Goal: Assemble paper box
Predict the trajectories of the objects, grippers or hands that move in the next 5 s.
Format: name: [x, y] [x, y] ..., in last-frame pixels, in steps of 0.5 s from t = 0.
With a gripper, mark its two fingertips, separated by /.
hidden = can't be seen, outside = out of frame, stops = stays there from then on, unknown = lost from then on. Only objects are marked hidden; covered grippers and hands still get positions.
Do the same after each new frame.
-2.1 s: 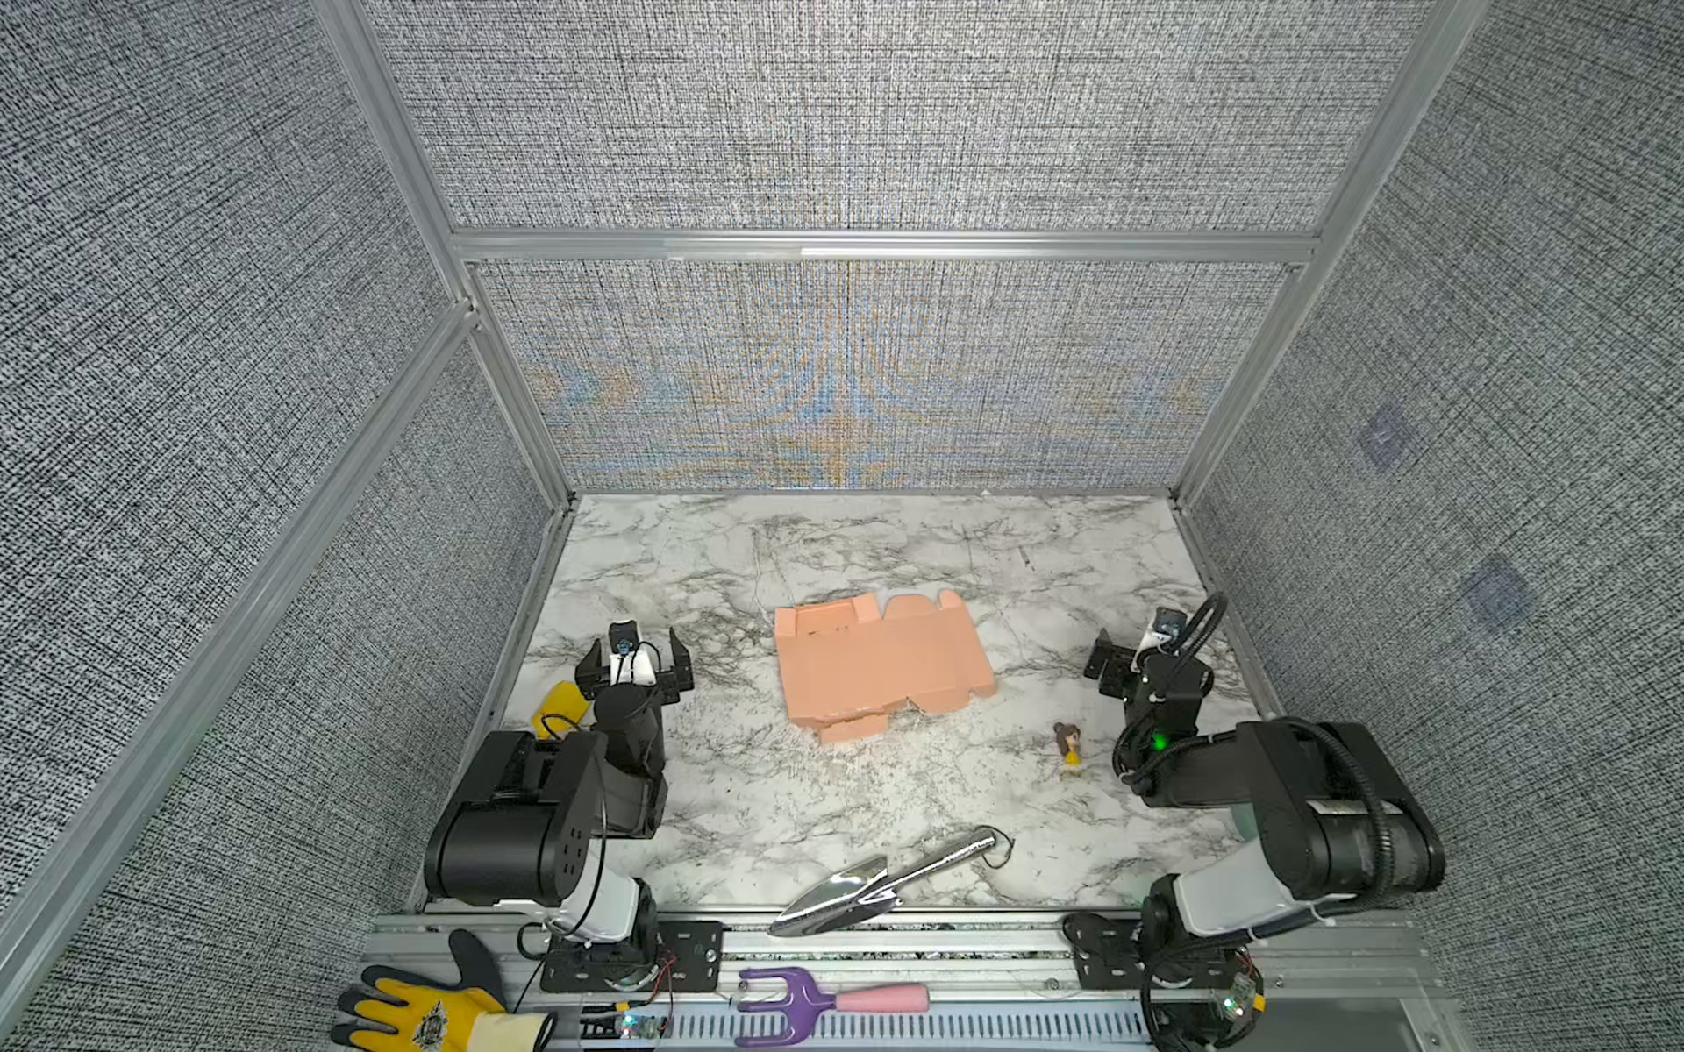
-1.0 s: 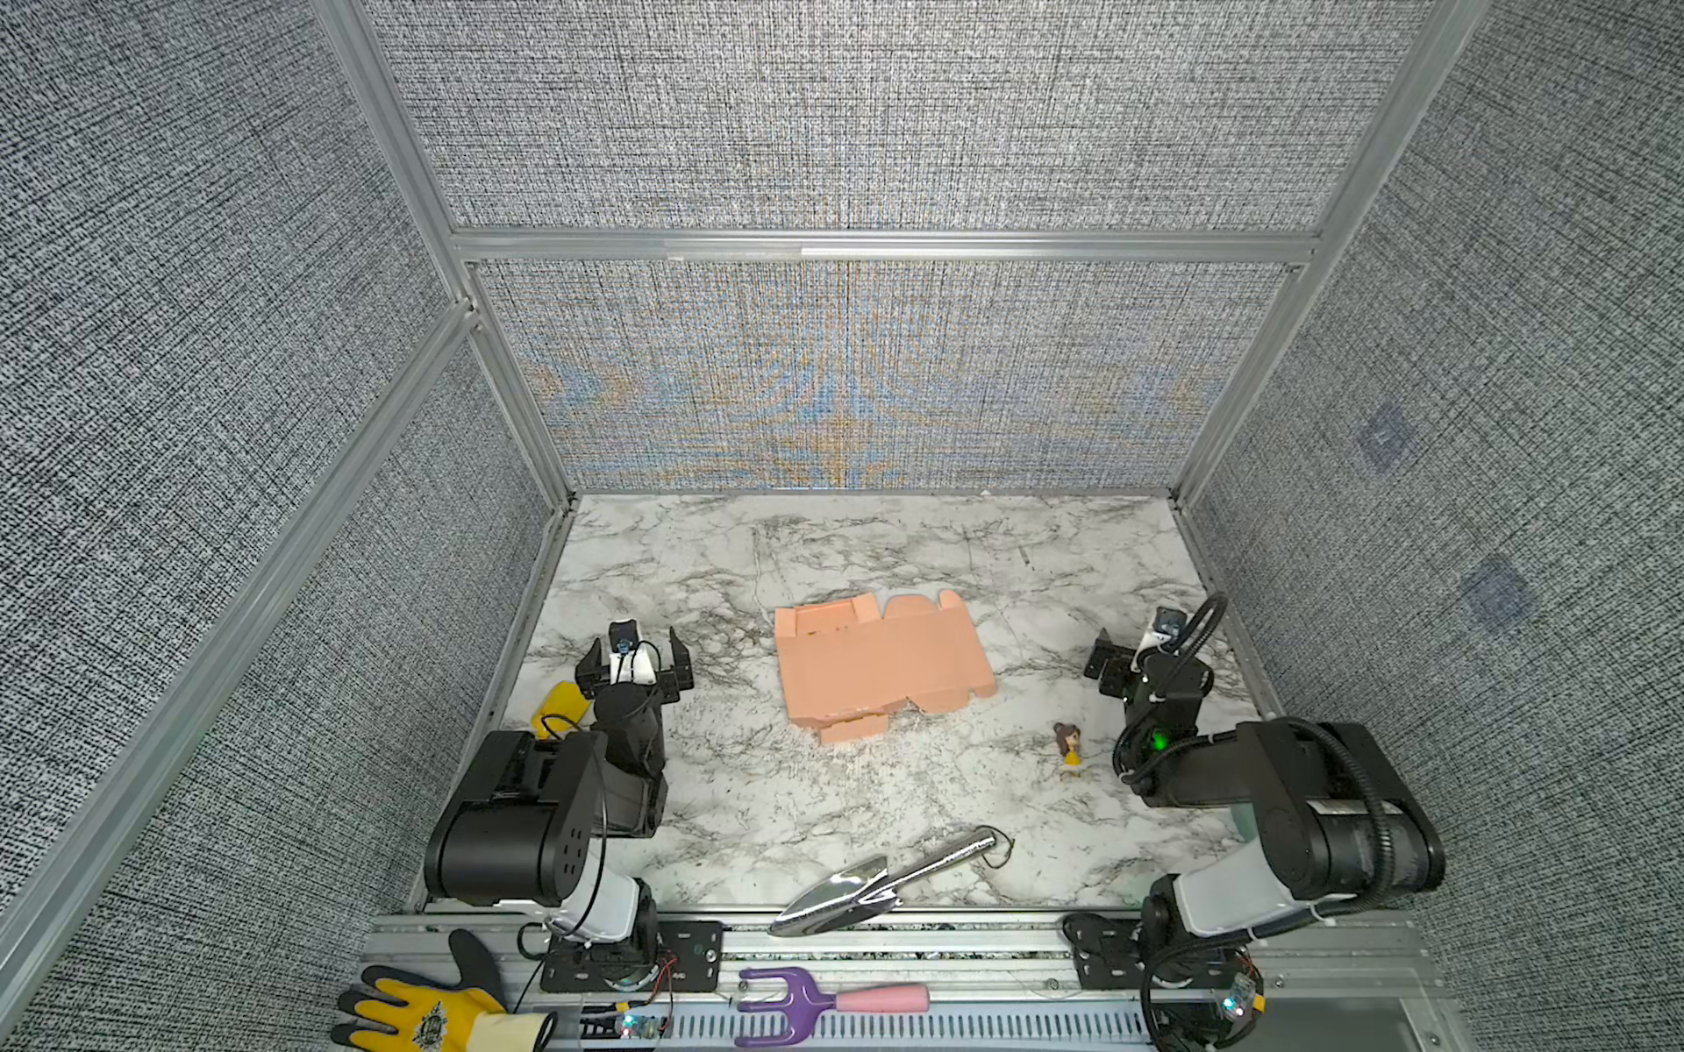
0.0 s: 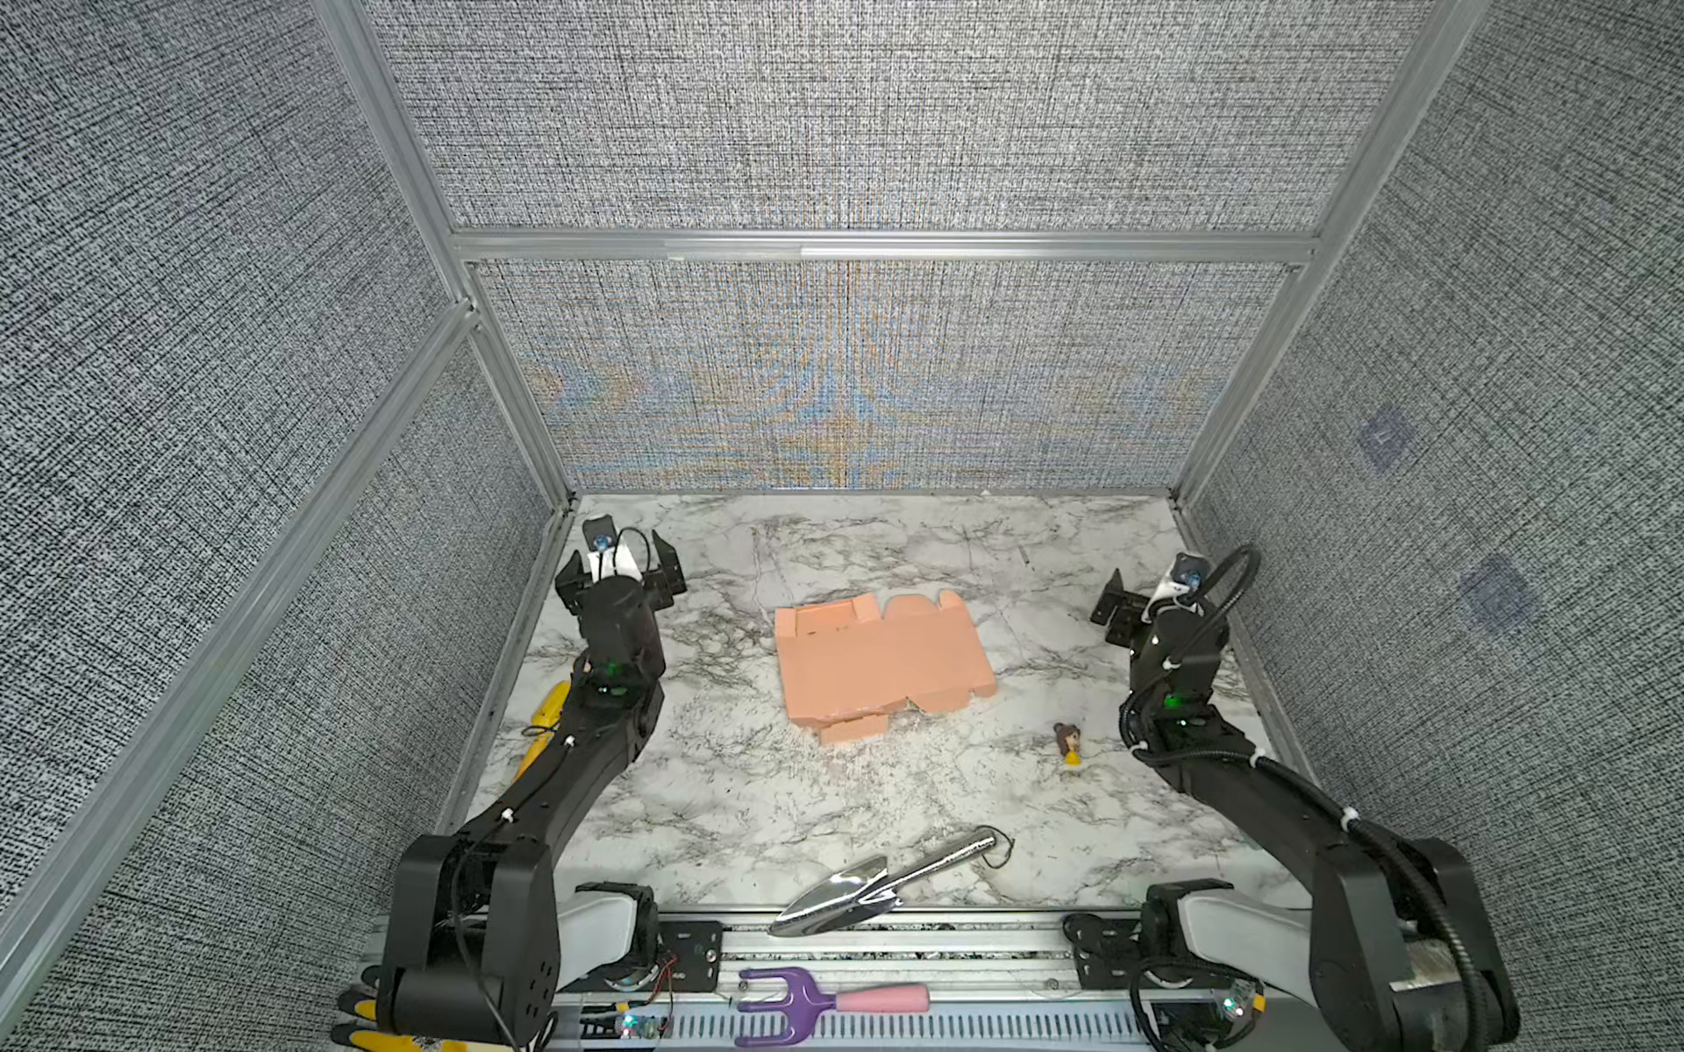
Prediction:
salmon pink paper box: [879, 660] [879, 660] [879, 660] [879, 660] [884, 656] [889, 652] [881, 645] [890, 639] stops
robot's left gripper: [579, 553]/[651, 535] [680, 595]/[729, 586] [757, 659]/[793, 653] [775, 676]/[802, 672] [788, 679]/[798, 677] [801, 644]/[802, 644] [793, 624]/[794, 624] [815, 596]/[815, 596] [823, 591]/[824, 591] [817, 580]/[818, 580] [824, 599]/[825, 599]
robot's right gripper: [1115, 574]/[1187, 593] [977, 565]/[1037, 562] [951, 611]/[1007, 607] [944, 618]/[997, 618] [943, 622]/[995, 622] [943, 623]/[995, 621] [938, 621]/[991, 614] [906, 589]/[951, 568] [904, 571]/[941, 549] [907, 582]/[945, 566] [894, 577]/[931, 556]

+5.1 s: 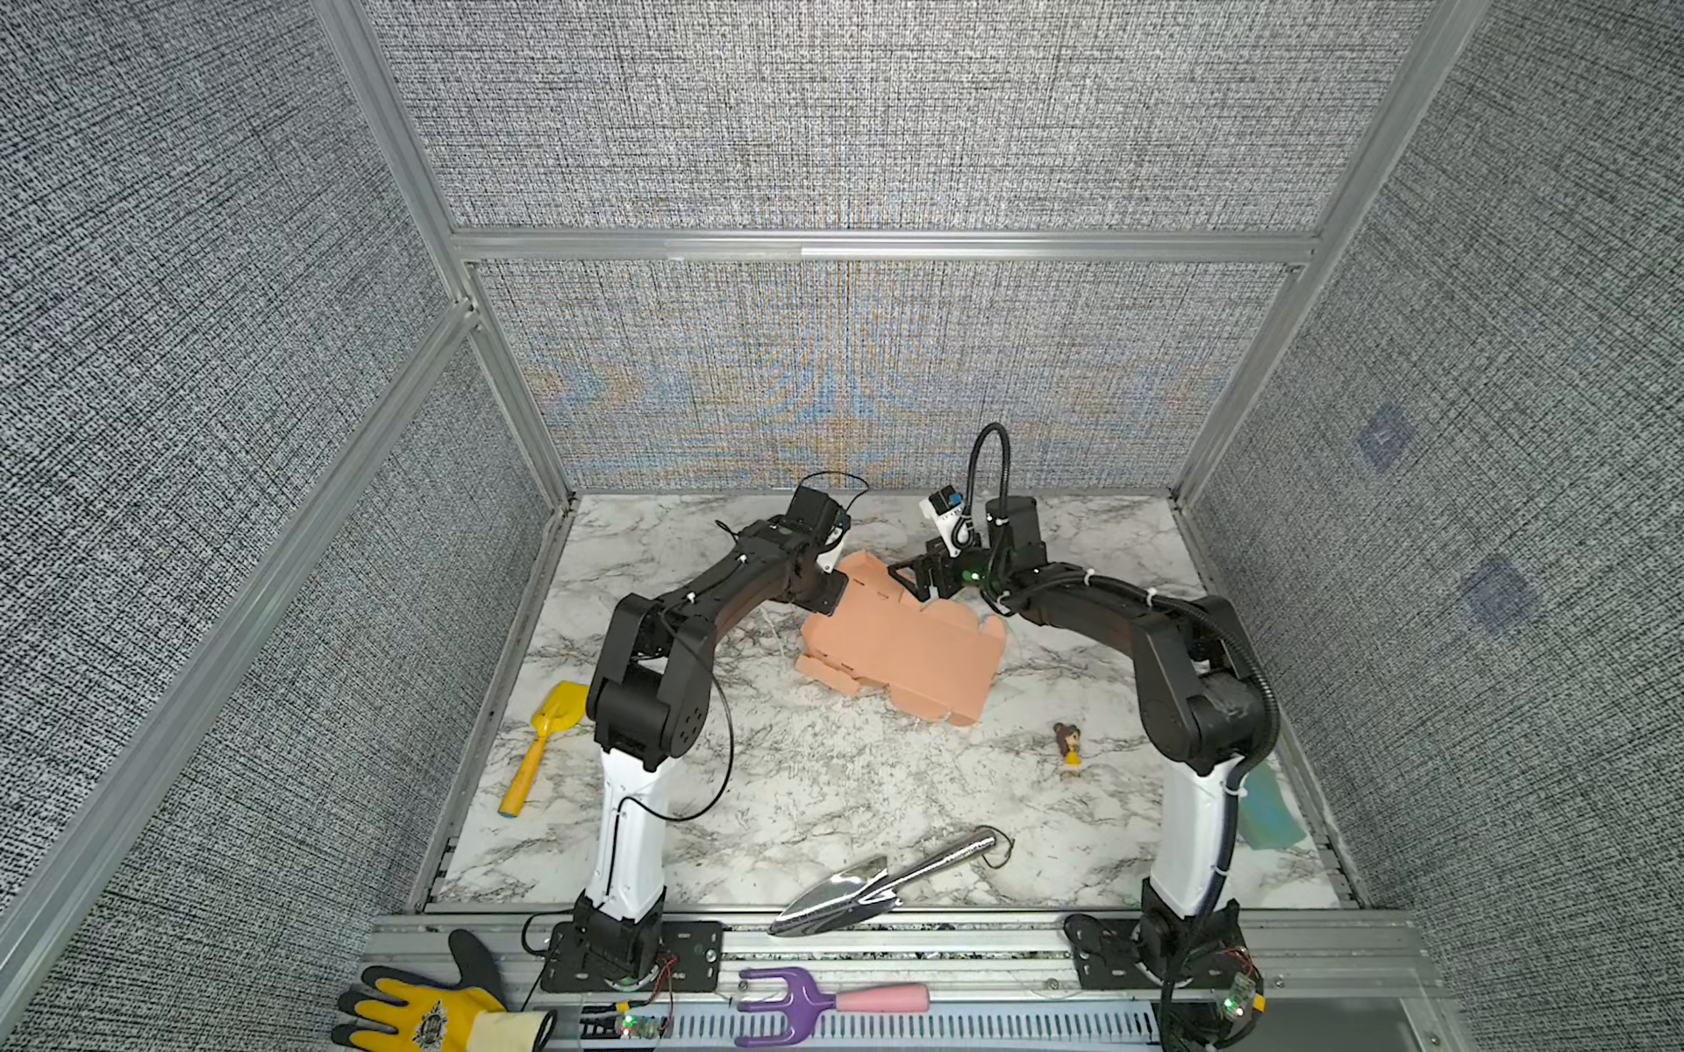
salmon pink paper box: [897, 642] [901, 643] [911, 653] [920, 666] [922, 667] [924, 665] stops
robot's left gripper: [823, 597]/[823, 598] [827, 589]/[827, 589] [847, 585]/[848, 586] [860, 596]/[860, 596] [860, 594]/[860, 594] [860, 591]/[860, 592] [859, 591]/[859, 592] [845, 570]/[863, 579] [828, 563]/[851, 564] [828, 578]/[845, 575] [840, 576]/[856, 572]
robot's right gripper: [890, 569]/[925, 547] [912, 582]/[946, 562] [945, 584]/[982, 564] [926, 567]/[953, 547] [906, 573]/[925, 558] [901, 582]/[910, 575] [902, 573]/[903, 573] [910, 566]/[910, 566] [914, 562]/[914, 562] [925, 563]/[925, 563] [928, 566]/[929, 566]

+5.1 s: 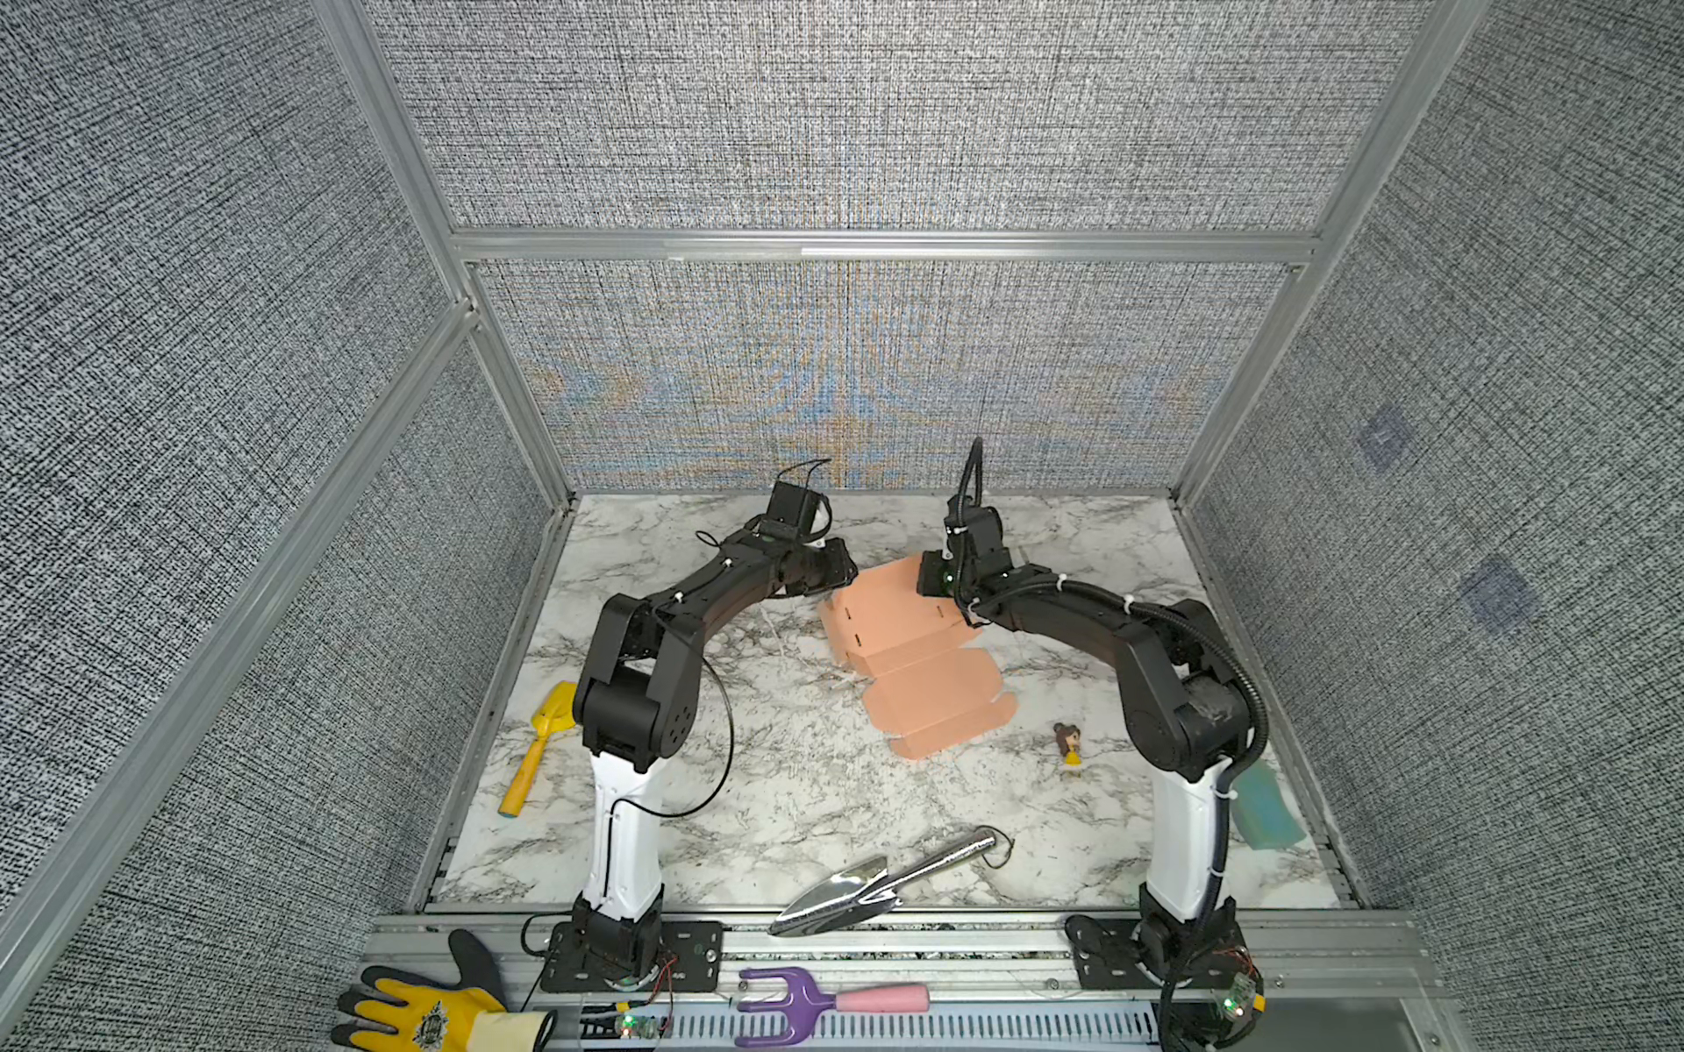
salmon pink paper box: [916, 655] [918, 657] [918, 657] [918, 657] [918, 660] [916, 663] [909, 665] [902, 660] [895, 660] [900, 668] [908, 613]
robot's left gripper: [837, 575]/[855, 570] [797, 593]/[816, 586] [822, 624]/[836, 620] [831, 623]/[845, 620] [852, 607]/[865, 605] [867, 605]/[880, 602] [868, 592]/[882, 590] [838, 554]/[859, 556] [801, 570]/[823, 570] [791, 599]/[809, 597] [787, 635]/[800, 634]
robot's right gripper: [929, 567]/[930, 567] [934, 569]/[935, 569] [935, 570]/[936, 570] [935, 570]/[935, 570] [934, 571]/[934, 571] [933, 577]/[933, 577] [933, 579]/[934, 579] [928, 572]/[929, 572] [924, 573]/[924, 573] [932, 582]/[932, 582] [926, 528]/[926, 527]

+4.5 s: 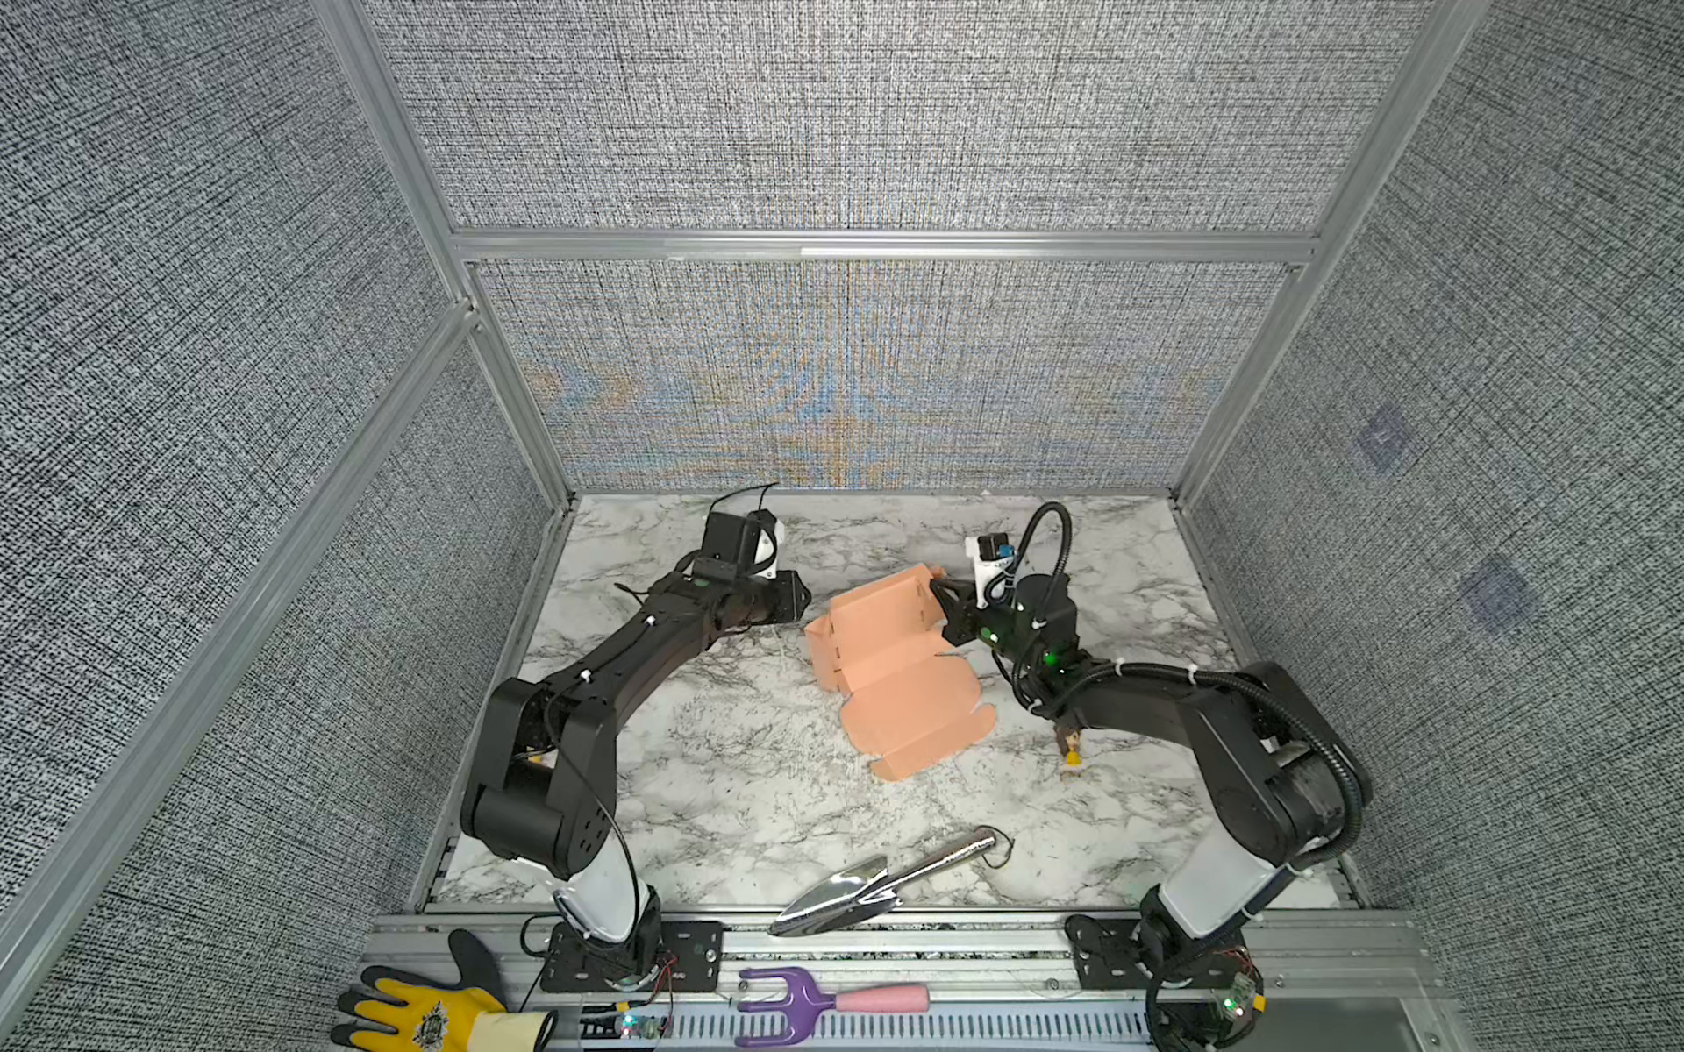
salmon pink paper box: [900, 668] [908, 613] [918, 598] [918, 594] [908, 606] [902, 619] [895, 635] stops
robot's left gripper: [791, 599]/[809, 597] [787, 635]/[800, 634] [792, 636]/[805, 635] [784, 605]/[800, 602] [794, 603]/[810, 600] [814, 577]/[829, 577] [827, 584]/[842, 585] [811, 594]/[826, 596] [789, 588]/[804, 587] [813, 579]/[827, 580] [830, 594]/[844, 596]
robot's right gripper: [932, 582]/[932, 582] [926, 528]/[926, 528] [940, 519]/[941, 519] [939, 501]/[940, 502] [943, 524]/[944, 524] [957, 547]/[958, 547] [964, 569]/[964, 569] stops

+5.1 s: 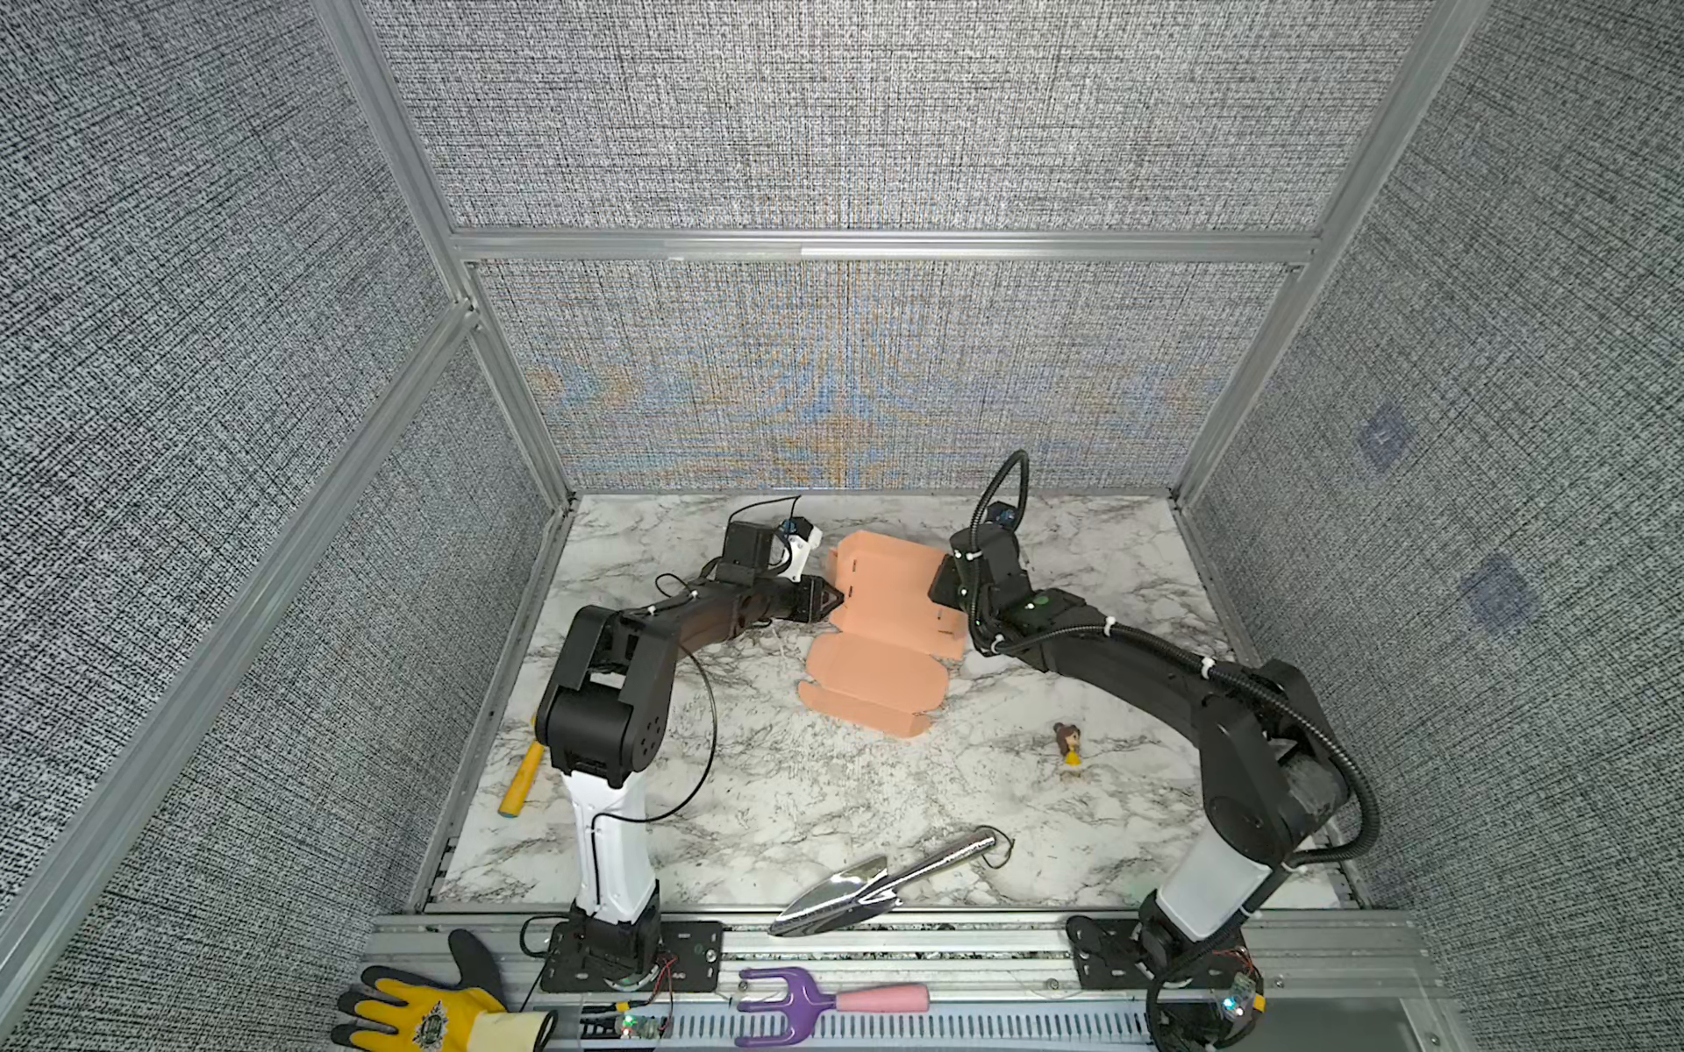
robot's left gripper: [829, 596]/[843, 598] [822, 620]/[832, 621] [820, 623]/[830, 624] [836, 620]/[846, 621] [793, 634]/[802, 633] [798, 627]/[808, 626] [816, 629]/[826, 628] [805, 645]/[815, 645] [783, 591]/[798, 591] [805, 593]/[819, 595] [822, 599]/[834, 603]
robot's right gripper: [953, 569]/[954, 569] [953, 580]/[954, 580] [941, 571]/[942, 571] [938, 577]/[939, 577] [941, 573]/[942, 573] [940, 574]/[941, 574] [938, 579]/[938, 579] [938, 599]/[939, 599] [935, 589]/[936, 589] stops

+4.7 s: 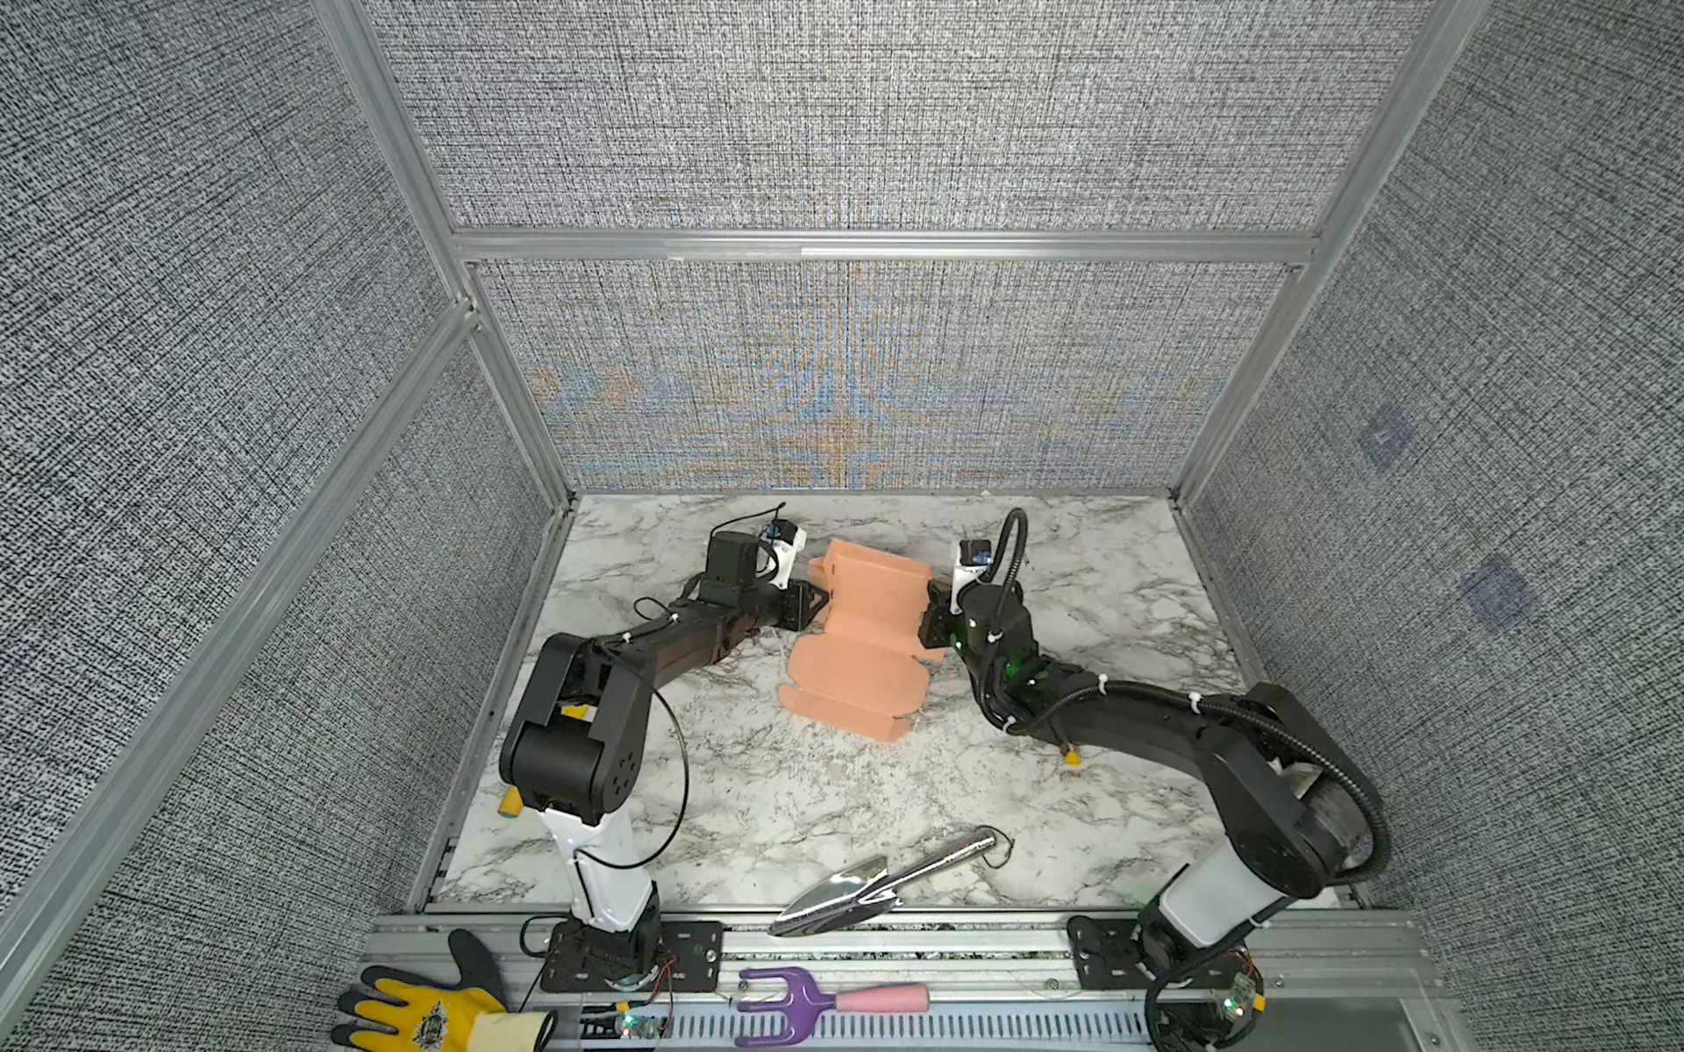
robot's left gripper: [814, 594]/[827, 597] [815, 600]/[827, 604] [798, 555]/[809, 558] [814, 524]/[825, 526] [840, 543]/[852, 545] [831, 542]/[847, 543] [773, 576]/[797, 576] [751, 611]/[779, 612] [773, 614]/[806, 617] [791, 599]/[791, 599] [784, 603]/[785, 603]

